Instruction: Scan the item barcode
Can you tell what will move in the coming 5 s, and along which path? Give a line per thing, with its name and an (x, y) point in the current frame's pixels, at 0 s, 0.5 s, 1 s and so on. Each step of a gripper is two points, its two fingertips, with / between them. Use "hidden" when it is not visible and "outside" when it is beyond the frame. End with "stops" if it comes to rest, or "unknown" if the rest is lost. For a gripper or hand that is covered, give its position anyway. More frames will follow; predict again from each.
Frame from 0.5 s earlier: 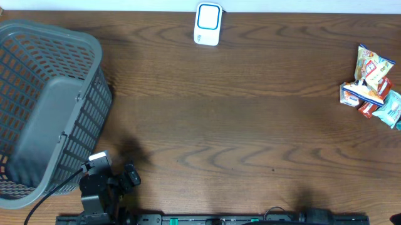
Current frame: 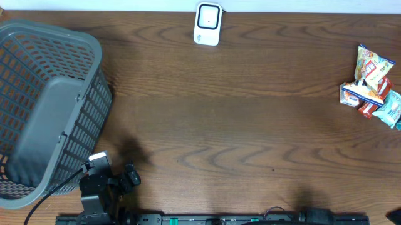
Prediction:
robot's left gripper: (99, 169)/(129, 159) (99, 169)/(129, 159) (99, 169)/(129, 159) (99, 169)/(129, 159) (99, 169)/(129, 159) (99, 169)/(129, 159) (99, 169)/(129, 159) (96, 169)/(128, 160) (98, 126)/(131, 122) (98, 129)/(131, 124) (99, 130)/(131, 125)
robot's right gripper: outside outside (346, 118)/(375, 132) (324, 118)/(354, 129) (316, 123)/(346, 135) (311, 124)/(344, 133) stops

